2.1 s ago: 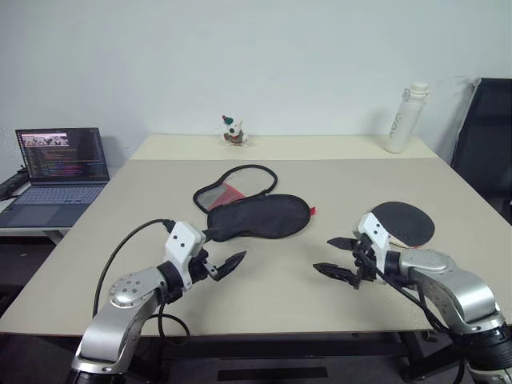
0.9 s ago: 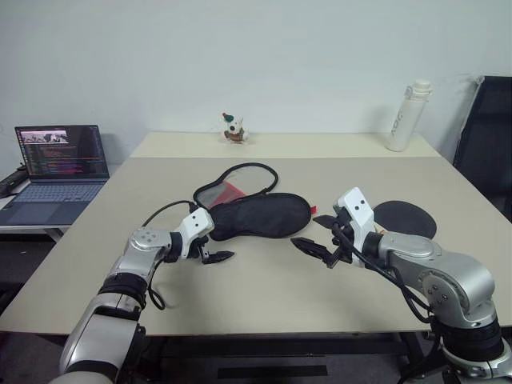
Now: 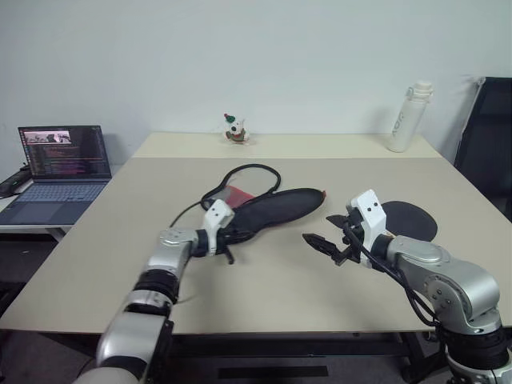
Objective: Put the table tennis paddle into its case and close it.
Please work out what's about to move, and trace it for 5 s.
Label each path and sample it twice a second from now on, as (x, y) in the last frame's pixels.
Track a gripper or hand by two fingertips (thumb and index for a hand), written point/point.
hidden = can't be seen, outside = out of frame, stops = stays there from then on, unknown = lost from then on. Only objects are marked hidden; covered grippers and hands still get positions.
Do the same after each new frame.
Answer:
black and red paddle case: (260, 202) (288, 206) (286, 210) (288, 210) (289, 209) (286, 209) (283, 209) (285, 210) (299, 221) (306, 223) (307, 221)
table tennis paddle: (402, 226) (398, 225) (394, 225) (398, 226) (398, 226) (395, 225) (390, 224) (391, 224) (393, 224) (395, 224) (403, 221)
left gripper: (254, 234)/(250, 230) (307, 232)/(303, 229) (268, 241)/(258, 230) (244, 231)/(234, 220) (245, 230)/(234, 218) (245, 230)/(235, 218) (245, 229)/(235, 217) (249, 230)/(239, 218) (254, 233)/(243, 220) stops
right gripper: (302, 234)/(326, 218) (312, 234)/(336, 217) (307, 231)/(330, 216) (298, 232)/(317, 214) (289, 231)/(307, 214) (293, 234)/(310, 217) (283, 230)/(295, 222) (285, 235)/(289, 231) (321, 248)/(324, 244) (346, 248)/(349, 244) (347, 240)/(353, 236)

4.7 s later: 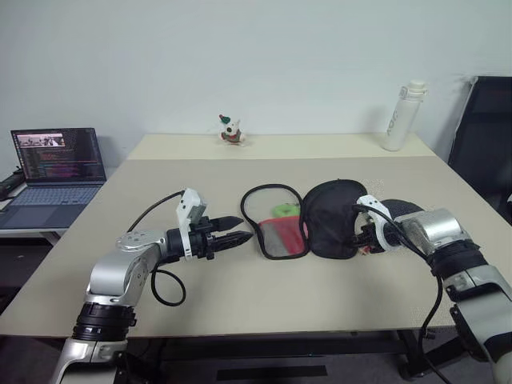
table tennis paddle: (396, 223) (408, 219) (408, 216) (409, 217) (410, 223) (412, 230) (414, 238) (391, 219) (367, 199) (335, 193) (331, 201)
left gripper: (254, 234)/(244, 220) (255, 236)/(246, 222) (262, 235)/(253, 220) (264, 231)/(257, 215) (268, 231)/(263, 215) (273, 232)/(268, 215) (278, 233)/(273, 215) (273, 236)/(269, 217) (269, 239)/(264, 220) (266, 239)/(260, 221) (261, 236)/(254, 219)
right gripper: (349, 242)/(352, 238) (346, 238)/(354, 234) (359, 232)/(382, 218) (366, 230)/(388, 217) (381, 242)/(401, 230) (399, 258)/(415, 247) (416, 274)/(430, 263) (391, 248)/(403, 242) (366, 223)/(377, 218) (333, 215)/(344, 209) (323, 216)/(337, 206)

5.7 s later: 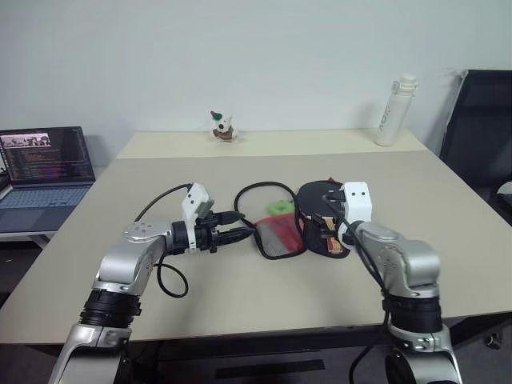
black and red paddle case: (298, 219) (301, 219) (303, 219) (300, 218) (306, 218) (315, 218) (323, 217) (335, 217) stops
table tennis paddle: (326, 211) (331, 211) (334, 211) (329, 210) (337, 211) stops
left gripper: (255, 230)/(246, 215) (254, 227)/(249, 220) (273, 216)/(270, 214) (298, 184)/(296, 182) (246, 222)/(244, 220) (274, 213)/(271, 210) (301, 203)/(298, 201) (334, 192)/(331, 190) (362, 187)/(360, 185) (333, 166)/(330, 164) (263, 198)/(262, 195)
right gripper: (309, 218)/(327, 201) (317, 221)/(338, 203) (322, 222)/(346, 204) (349, 225)/(374, 210) (338, 240)/(356, 222) (339, 239)/(359, 220) (341, 237)/(362, 219) (343, 235)/(366, 218) (353, 235)/(374, 218) (354, 234)/(378, 217) (362, 214)/(386, 210)

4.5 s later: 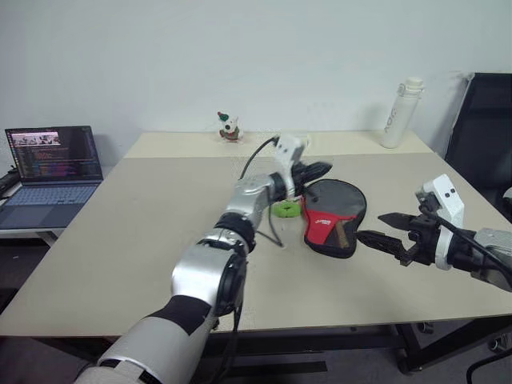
black and red paddle case: (334, 216) (334, 216) (336, 216) (331, 217) (320, 217) (289, 227) (266, 239) (286, 259) (295, 264) (297, 266) (299, 266)
table tennis paddle: (335, 211) (335, 211) (338, 211) (332, 212) (321, 212) (290, 221) (268, 233) (287, 251) (296, 256) (298, 258) (300, 258)
green ring zipper pull: (286, 209) (286, 209) (288, 209) (284, 210) (274, 211) (242, 221) (217, 231) (225, 226) (229, 226) stops
left gripper: (333, 166)/(330, 164) (263, 198)/(262, 195) (258, 189)/(256, 186) (253, 189)/(251, 186) (250, 190)/(248, 187) (246, 205)/(244, 203) (245, 222)/(243, 219) (249, 234)/(247, 232) (250, 237)/(248, 235) (250, 238)/(249, 235) (240, 227)/(227, 217)
right gripper: (354, 234)/(378, 217) (362, 214)/(386, 210) (346, 225)/(362, 209) (338, 226)/(352, 220) (329, 227)/(332, 224) (299, 237)/(301, 234) (279, 250)/(282, 246) (303, 267)/(306, 264) (317, 272)/(328, 267) (322, 278)/(346, 268) (286, 246)/(306, 232)

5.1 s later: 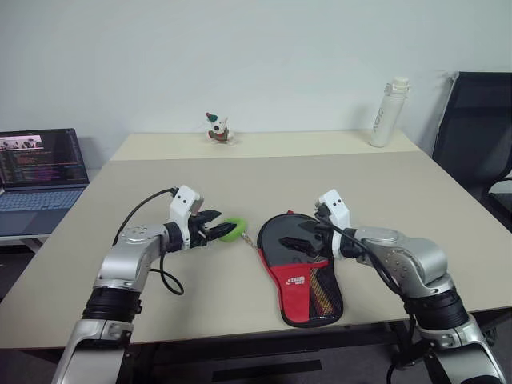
green ring zipper pull: (231, 229) (232, 226) (233, 227) (234, 227) (254, 206) (266, 197) (282, 194) hidden hidden hidden (326, 222)
left gripper: (238, 225)/(222, 213) (241, 234)/(223, 226) (240, 234)/(229, 229) (237, 234)/(234, 231) (253, 211)/(250, 208) (265, 201)/(262, 198) (294, 200)/(291, 197) (320, 209)/(318, 206) (334, 219)/(332, 216) (312, 209)/(306, 201) (286, 196)/(275, 186)
right gripper: (278, 240)/(298, 225) (271, 245)/(291, 230) (269, 252)/(288, 236) (265, 260)/(282, 242) (266, 262)/(282, 244) (266, 264)/(283, 246) (267, 272)/(284, 253) (268, 281)/(286, 261) (266, 284)/(286, 263) (269, 265)/(289, 247) (274, 239)/(296, 226)
human hand: outside outside outside outside outside outside outside (4, 158)/(27, 167) (2, 178)/(25, 178) outside outside

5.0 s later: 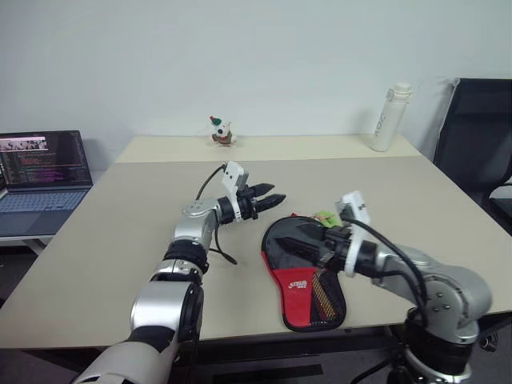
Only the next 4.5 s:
black and red paddle case: (303, 270) (302, 269) (302, 269) (300, 268) (301, 269) (302, 275) (301, 283) (300, 283) (300, 283) (295, 282)
table tennis paddle: (304, 262) (303, 261) (303, 261) (301, 260) (302, 261) (305, 267) (306, 275) (304, 275) (304, 275) (299, 274)
green ring zipper pull: (326, 222) (325, 222) (324, 221) (321, 220) (331, 227) (344, 236) (352, 246) (354, 261) (354, 262) (348, 260)
left gripper: (286, 196)/(275, 186) (306, 243)/(297, 230) (305, 251)/(298, 236) (306, 253)/(299, 239) (315, 255)/(306, 242) (323, 257)/(314, 245) (319, 255)/(310, 241) (274, 236)/(265, 221) (257, 233)/(248, 220) (256, 232)/(247, 219)
right gripper: (274, 239)/(296, 226) (336, 247)/(355, 224) (329, 238)/(342, 220) (319, 232)/(328, 219) (330, 233)/(334, 229) (344, 242)/(347, 238) (355, 255)/(358, 247) (348, 272)/(357, 251) (318, 234)/(332, 224) (314, 234)/(324, 228)

